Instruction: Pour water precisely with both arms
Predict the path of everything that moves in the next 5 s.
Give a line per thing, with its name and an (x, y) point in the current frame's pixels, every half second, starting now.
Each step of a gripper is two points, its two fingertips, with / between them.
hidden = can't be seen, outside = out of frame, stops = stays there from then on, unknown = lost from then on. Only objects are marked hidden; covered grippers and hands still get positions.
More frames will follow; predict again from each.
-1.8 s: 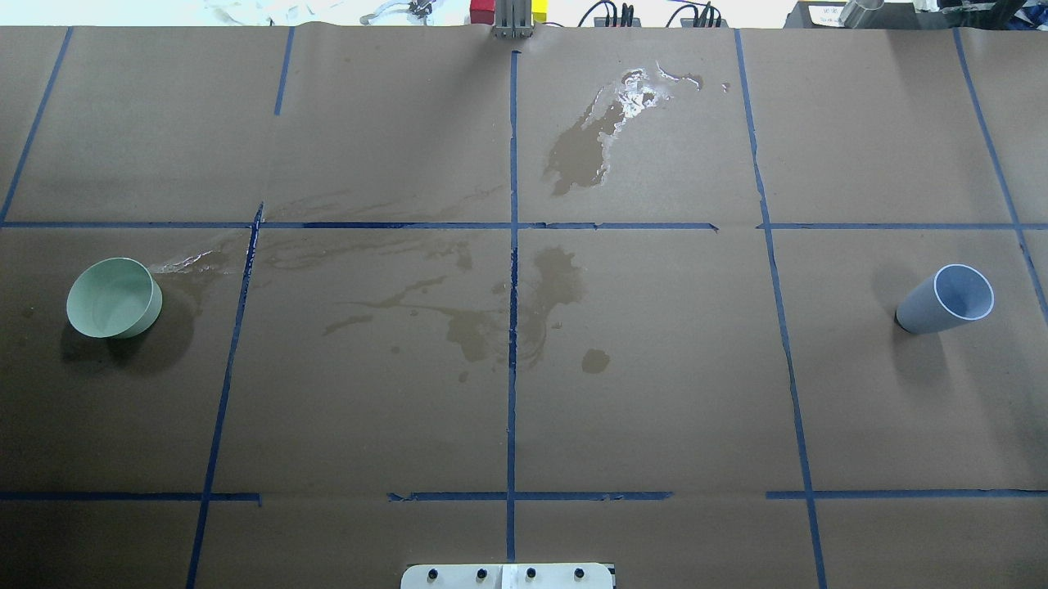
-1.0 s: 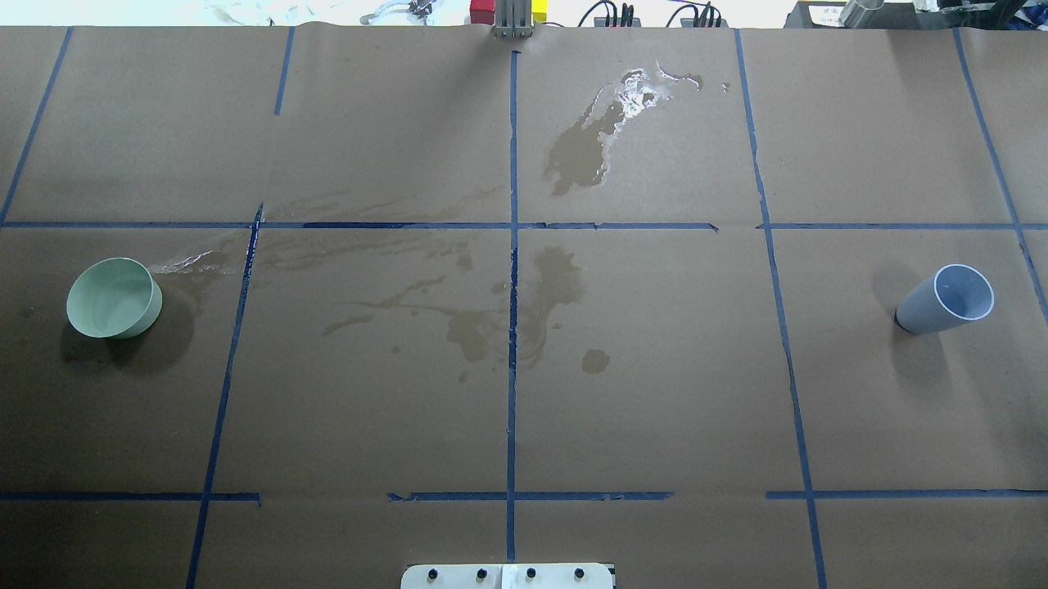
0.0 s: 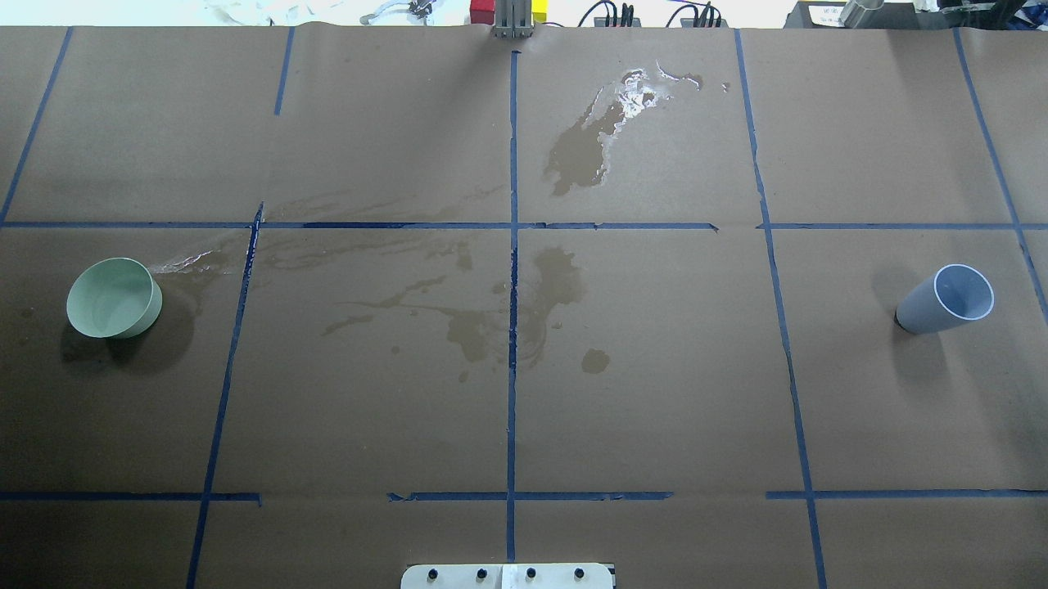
pale green bowl: (115, 298) (115, 298) (115, 298) (115, 298) (115, 298) (115, 298) (115, 298) (126, 295) (200, 298) (311, 308) (421, 317)
robot's left gripper: outside outside outside outside (5, 303)/(63, 297) (34, 305)/(90, 300) (54, 313)/(100, 310) (88, 308)/(94, 307) (129, 296)/(130, 296) (247, 302)/(249, 302) (382, 324)/(384, 324)

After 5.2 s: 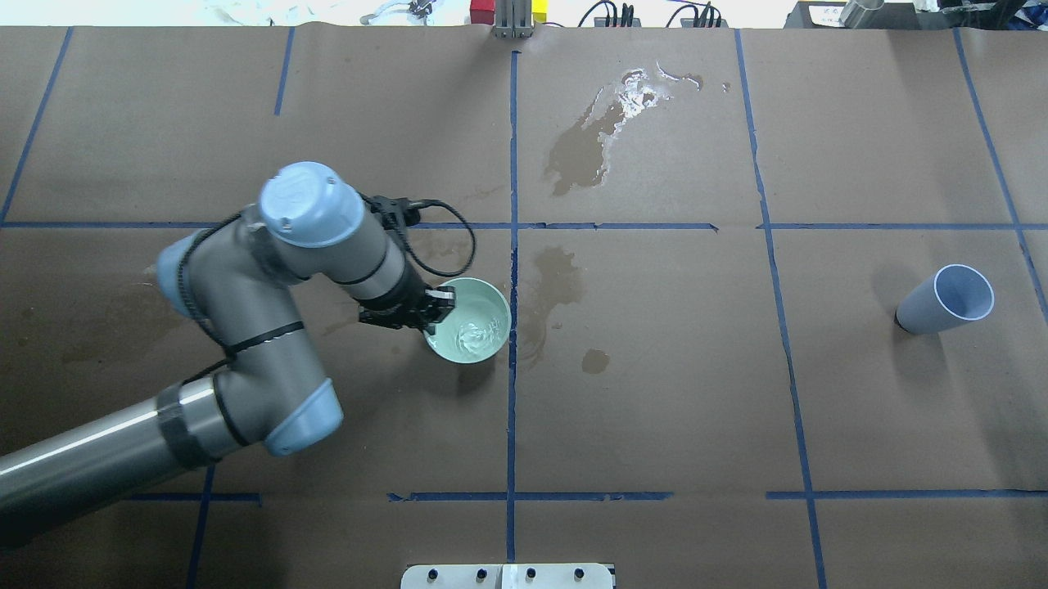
pale green bowl: (467, 321) (507, 322) stops
robot's left gripper: (424, 329)/(426, 329) (466, 332)/(468, 331) (472, 333)/(479, 332) (440, 318)/(494, 309) (393, 302)/(455, 287) (365, 290)/(427, 272) (357, 288)/(419, 271) stops
robot's right gripper: outside outside outside outside (1037, 337)/outside (996, 351)/(1046, 341) (985, 351)/(1036, 335) (973, 347)/(1027, 331) (955, 336)/(1011, 326) (937, 339)/(996, 329) (928, 327)/(989, 318)

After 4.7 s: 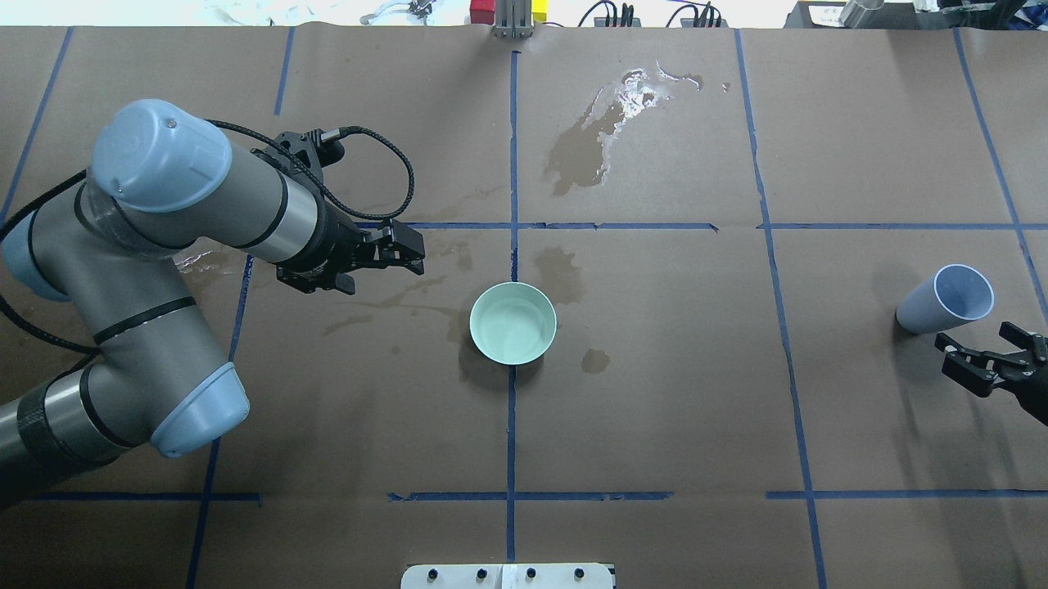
tall blue cup: (945, 299) (945, 299) (945, 299) (945, 299) (945, 299) (944, 299) (942, 297) (943, 296) (945, 295) (914, 272) (811, 236)
robot's right gripper: (935, 337)/(994, 327) (922, 320)/(983, 313) (920, 313)/(981, 308) (911, 309)/(971, 305) (900, 310)/(960, 305) (896, 312)/(956, 304) (896, 308)/(956, 301) (904, 301)/(964, 294) (905, 294)/(961, 289) (875, 270)/(926, 264) (769, 238)/(823, 224)

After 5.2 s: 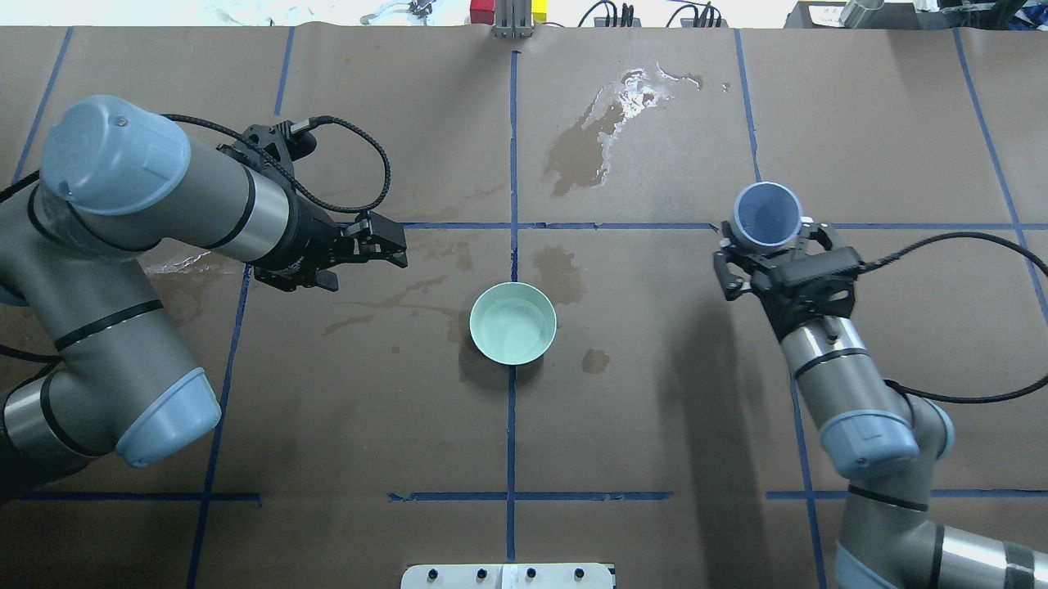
tall blue cup: (763, 221) (674, 229) (620, 257) (590, 272) (582, 279) stops
robot's left gripper: (339, 282)/(402, 260) (330, 287)/(393, 265) (324, 290)/(386, 268) (321, 288)/(383, 265) (320, 283)/(382, 261) (322, 284)/(384, 261) (323, 283)/(385, 260) (322, 285)/(385, 261) (315, 289)/(378, 266) stops
robot's right gripper: (726, 225)/(782, 210) (641, 236)/(696, 216) (587, 265)/(641, 242) (564, 279)/(616, 255) (568, 289)/(613, 262) (561, 291)/(598, 260) (567, 292)/(594, 258) (571, 291)/(590, 256) stops

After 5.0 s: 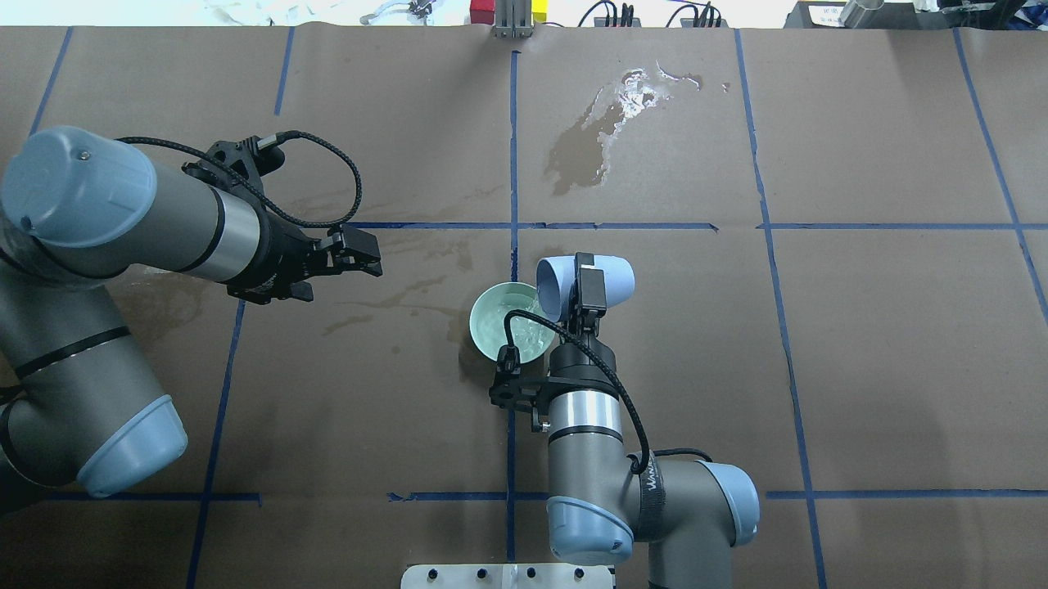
tall blue cup: (585, 283) (572, 291) (560, 290) (616, 280) (676, 266) (738, 249) (833, 252) (890, 257) (923, 262) (956, 268) (951, 267)
robot's right gripper: (570, 292)/(582, 255) (552, 296)/(580, 262) (542, 293)/(590, 269) (582, 283)/(639, 272) (646, 266)/(703, 260) (706, 250)/(764, 248) (794, 250)/(851, 251) (875, 263)/(930, 263) (901, 266)/(955, 265) (914, 266)/(967, 268) (918, 262)/(971, 264)

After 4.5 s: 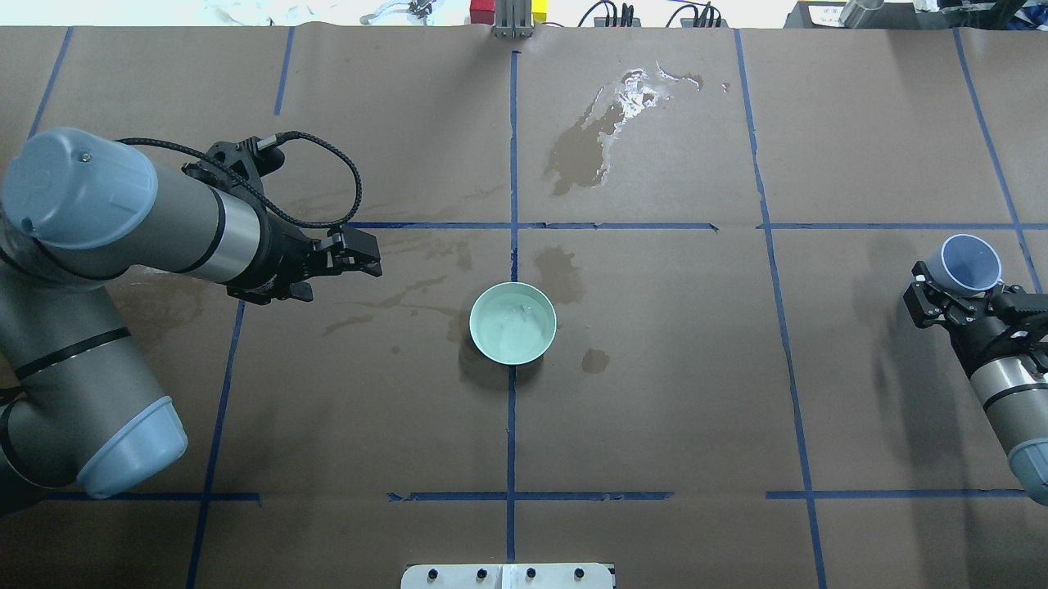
robot's left gripper: (313, 292)/(376, 269) (312, 293)/(374, 270) (309, 294)/(371, 271) (308, 294)/(371, 271) (308, 295)/(371, 272) (308, 295)/(371, 272) (308, 295)/(371, 272) (308, 295)/(371, 272) (313, 302)/(375, 280) (345, 319)/(407, 299) (401, 325)/(463, 308)
robot's right gripper: (915, 266)/(968, 267) (917, 262)/(970, 264) (903, 261)/(955, 264) (903, 261)/(959, 264) (905, 262)/(965, 266) (911, 253)/(972, 257) (919, 242)/(981, 245) (934, 231)/(997, 234) (950, 221)/(1014, 221) (990, 207)/outside outside

